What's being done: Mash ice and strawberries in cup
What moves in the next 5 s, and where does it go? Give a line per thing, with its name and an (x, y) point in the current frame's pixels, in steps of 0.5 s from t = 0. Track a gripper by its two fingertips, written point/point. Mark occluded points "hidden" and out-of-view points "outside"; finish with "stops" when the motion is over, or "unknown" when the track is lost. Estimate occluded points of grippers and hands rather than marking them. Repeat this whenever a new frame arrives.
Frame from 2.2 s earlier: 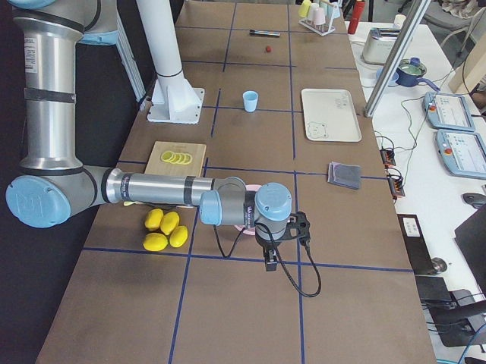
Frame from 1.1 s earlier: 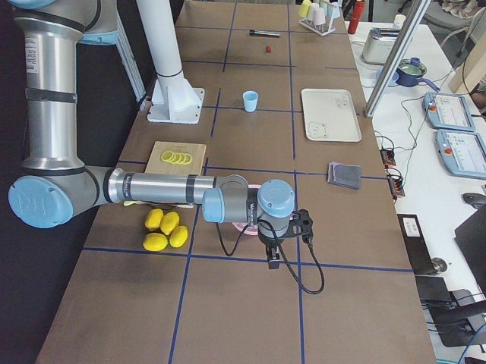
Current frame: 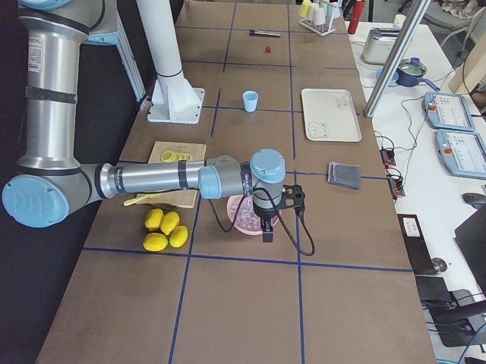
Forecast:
robot's right gripper: (265, 216)/(268, 241) (255, 206)/(258, 228) (249, 205)/(252, 224) (244, 204)/(248, 220) (241, 204)/(245, 220) (239, 207)/(243, 221) stops

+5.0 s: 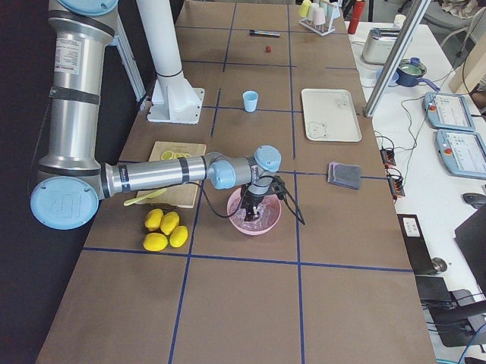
clear ice cube: (252, 220) (252, 218) (252, 217) (256, 208) (265, 190) (276, 163) (276, 129) (260, 100) (252, 92) stops
robot's right gripper: (243, 208)/(246, 220) (243, 209)/(246, 220) (244, 212)/(245, 217) (243, 207)/(245, 212) (250, 197)/(251, 202) (275, 157)/(277, 162) (272, 114)/(272, 118) (258, 94)/(258, 97) (252, 87)/(251, 90) stops

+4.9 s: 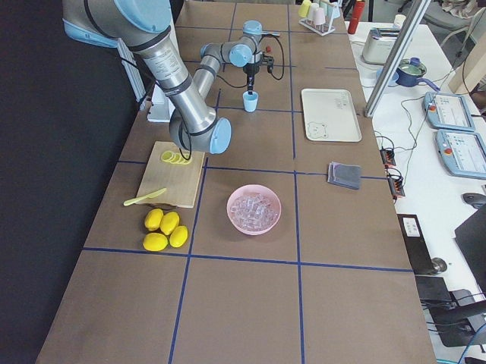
robot's right gripper: (250, 90)/(250, 93) (250, 90)/(250, 93) (251, 89)/(251, 94) (252, 83)/(252, 95) (255, 78)/(255, 90) (264, 85)/(263, 98) (270, 108)/(269, 123) (264, 141)/(262, 159) (261, 160)/(258, 179) (258, 181)/(255, 200) (255, 191)/(252, 209)

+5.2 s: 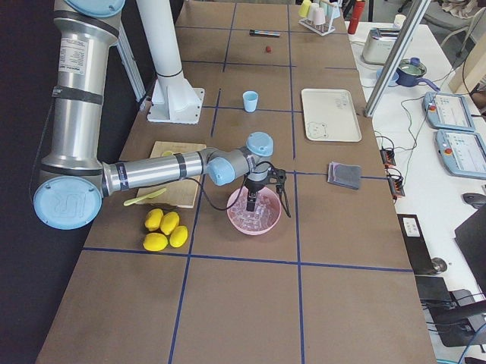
clear ice cube: (248, 210) (248, 210) (248, 210) (249, 209) (250, 208) (252, 198) (256, 182) (264, 137) (263, 113) (257, 97) (252, 94)
robot's right gripper: (253, 192)/(250, 210) (250, 194)/(247, 210) (250, 196)/(247, 210) (251, 198)/(248, 211) (251, 199)/(248, 210) (253, 199)/(252, 204) (259, 178)/(258, 183) (268, 133)/(268, 137) (262, 100)/(262, 103) (257, 91)/(257, 94) (253, 92)/(253, 95)

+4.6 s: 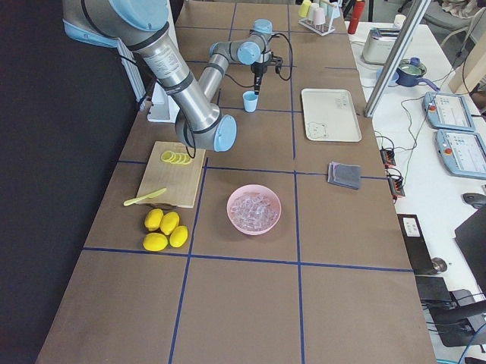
robot's right gripper: (257, 92)/(256, 95) (252, 91)/(251, 95) (250, 90)/(250, 93) (253, 89)/(252, 93) (254, 83)/(252, 94) (262, 81)/(261, 93) (273, 98)/(272, 112) (278, 124)/(277, 141) (272, 157)/(272, 175) (269, 175)/(269, 194) (267, 188)/(267, 208)

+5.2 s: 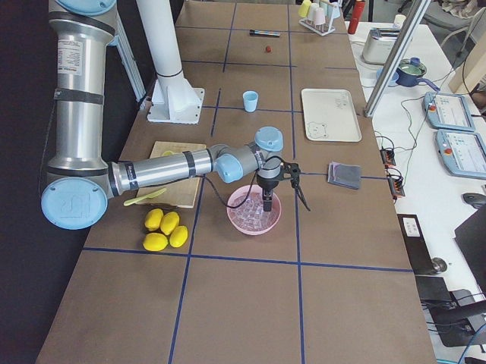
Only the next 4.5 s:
robot's right gripper: (267, 193)/(267, 212) (266, 197)/(266, 215) (263, 198)/(263, 214) (261, 201)/(261, 216) (261, 203)/(260, 219) stops

